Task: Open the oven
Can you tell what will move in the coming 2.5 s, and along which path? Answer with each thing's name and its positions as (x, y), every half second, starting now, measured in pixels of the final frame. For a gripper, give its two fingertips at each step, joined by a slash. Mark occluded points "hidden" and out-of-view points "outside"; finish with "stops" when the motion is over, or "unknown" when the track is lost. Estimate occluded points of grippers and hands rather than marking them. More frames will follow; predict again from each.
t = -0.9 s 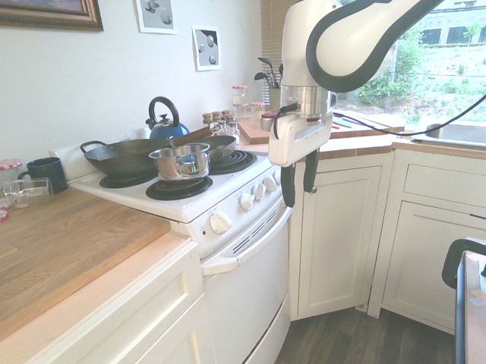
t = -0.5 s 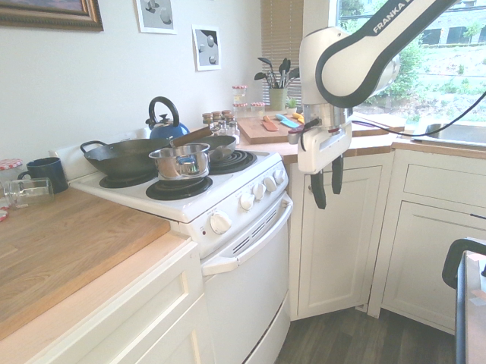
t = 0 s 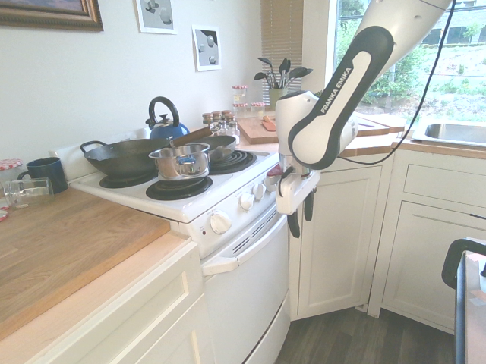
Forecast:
white oven door: (249, 282) (249, 282) (249, 282) (252, 283) (267, 290) (283, 296)
robot gripper: (297, 237)/(308, 221) (263, 236)/(277, 222) (250, 241)/(266, 227) (256, 249)/(271, 236) (290, 258)/(302, 244) (323, 268)/(333, 253)

